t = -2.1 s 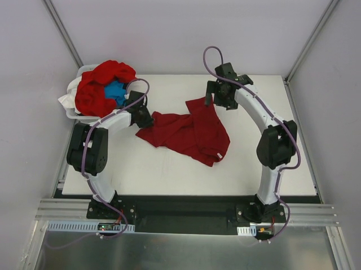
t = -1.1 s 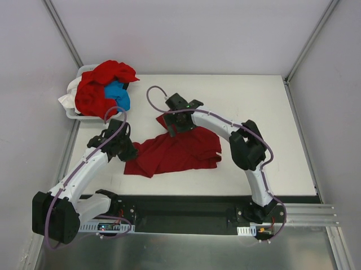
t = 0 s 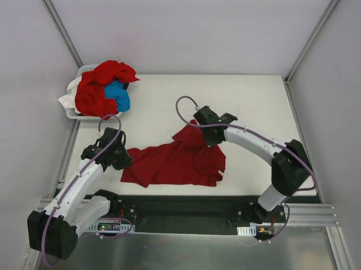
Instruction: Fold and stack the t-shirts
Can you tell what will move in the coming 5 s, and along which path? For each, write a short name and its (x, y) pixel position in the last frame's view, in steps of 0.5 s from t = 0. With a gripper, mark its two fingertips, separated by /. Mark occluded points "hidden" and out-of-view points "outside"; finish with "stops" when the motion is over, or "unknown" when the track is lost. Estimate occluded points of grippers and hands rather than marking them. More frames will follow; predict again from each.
dark red t-shirt: (180, 161) (180, 166) (180, 166) (180, 166) (180, 166) (180, 165) (173, 149) (181, 108) (197, 108) (191, 132) (188, 134)
robot's left gripper: (131, 164)/(131, 163) (134, 168)/(135, 168) (135, 168)/(135, 168) (135, 167)/(136, 167) (135, 167)/(135, 167) (135, 163)/(135, 163) (128, 109)/(128, 109) (111, 50)/(111, 50) (138, 105)/(138, 105) (153, 142)/(154, 142) (157, 106)/(157, 106)
robot's right gripper: (213, 143)/(213, 143) (208, 148)/(227, 142) (172, 136)/(186, 129) (176, 143)/(185, 138) (181, 146)/(186, 142) (187, 139)/(187, 139) (219, 98)/(219, 98) (257, 42)/(257, 42) (252, 61)/(252, 61) (244, 103)/(244, 103) (245, 100)/(245, 100)

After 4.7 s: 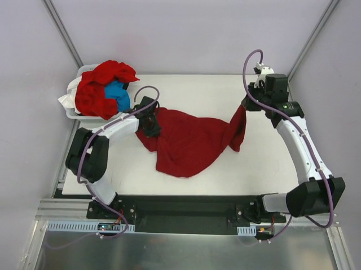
dark red t-shirt: (188, 140) (187, 130) (188, 128) (189, 128) (190, 129) (190, 132) (188, 133) (185, 134) stops
robot's left gripper: (159, 134)/(159, 134) (159, 108)/(160, 107) (143, 135)/(157, 125) (148, 151)/(156, 143) (153, 143)/(154, 143) (151, 152)/(151, 152) (154, 150)/(166, 145) (140, 177)/(146, 171) (140, 166)/(144, 161) (140, 160)/(145, 155) (150, 152)/(157, 150)
robot's right gripper: (243, 102)/(243, 102) (245, 102)/(245, 102) (246, 104)/(246, 104) (244, 104)/(244, 104) (246, 105)/(246, 105) (249, 108)/(249, 108) (248, 110)/(248, 110) (246, 111)/(246, 111) (243, 112)/(243, 112) (241, 112)/(241, 112) (238, 113)/(238, 113)

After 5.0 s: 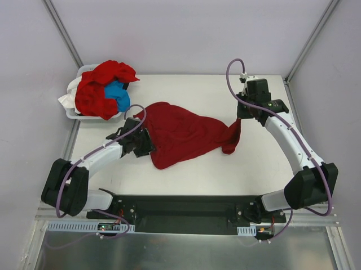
robot's left gripper: (149, 153)/(156, 149) (169, 149)/(169, 149) (191, 135)/(192, 135) (183, 147)/(196, 148) (179, 157)/(187, 156) (189, 158)/(192, 157) (148, 123)/(149, 123) (171, 160)/(172, 160) (168, 145)/(177, 145) (179, 152)/(186, 153) (176, 155)/(183, 157)
robot's right gripper: (239, 113)/(239, 113) (239, 114)/(239, 114) (240, 114)/(240, 114) (240, 116)/(240, 116) (240, 117)/(240, 117) (239, 119)/(239, 119) (242, 117)/(242, 117) (244, 117)/(244, 117) (244, 119)/(244, 119) (244, 123)/(244, 123) (244, 123)/(244, 123)

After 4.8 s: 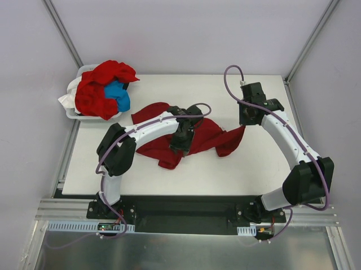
dark red t-shirt: (180, 135) (180, 135) (180, 135) (183, 123) (189, 99) (197, 83) (210, 105) (220, 124) (216, 91) (212, 58) (203, 77)
robot's left gripper: (177, 154)/(184, 156) (179, 154)/(185, 156) (178, 155)/(181, 156) (178, 148)/(178, 148) (128, 60)/(128, 59) (103, 45)/(104, 45) (86, 56)/(86, 56) (84, 71)/(84, 71) (123, 45)/(123, 45) (126, 23)/(127, 23) (132, 89)/(132, 88)
robot's right gripper: (244, 123)/(244, 123) (244, 123)/(244, 123) (244, 123)/(244, 123) (245, 123)/(245, 123) (268, 46)/(268, 46) (284, 16)/(284, 16) (344, 46)/(344, 46) (350, 71)/(350, 71) (274, 27)/(274, 27) (289, 7)/(289, 7) (267, 95)/(267, 95)

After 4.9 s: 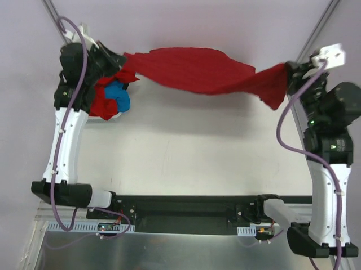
dark red t-shirt: (204, 72) (200, 91) (195, 111) (191, 130) (191, 131) (191, 133) (191, 134) (191, 134) (191, 133) (192, 130) (192, 128)
robot's left gripper: (125, 57)/(126, 57) (137, 140)/(138, 140) (134, 151)/(134, 151) (122, 162)/(122, 162) (119, 166)/(119, 166) (119, 171)/(120, 170) (119, 170)/(119, 170) (119, 171)/(119, 171) (118, 169)/(118, 169) (118, 157)/(118, 157) (118, 152)/(118, 152)
robot's right gripper: (287, 61)/(287, 61) (250, 145)/(250, 145) (253, 156)/(253, 156) (258, 154)/(258, 154) (259, 156)/(259, 156) (254, 161)/(254, 161) (254, 161)/(254, 161) (254, 160)/(254, 160) (253, 157)/(253, 157) (253, 145)/(253, 145) (251, 136)/(251, 136)

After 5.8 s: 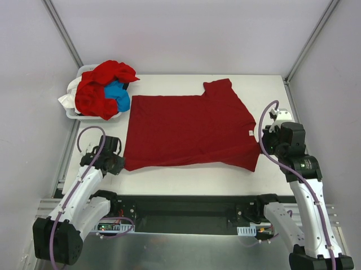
robot's left gripper: (122, 166)/(122, 166) (121, 157)/(121, 157) (121, 154)/(122, 154) (123, 149)/(123, 149) (124, 148)/(124, 148) stops
robot's right gripper: (261, 141)/(261, 141) (253, 133)/(253, 133) (251, 129)/(251, 129) (252, 126)/(252, 126) (250, 121)/(250, 121) stops

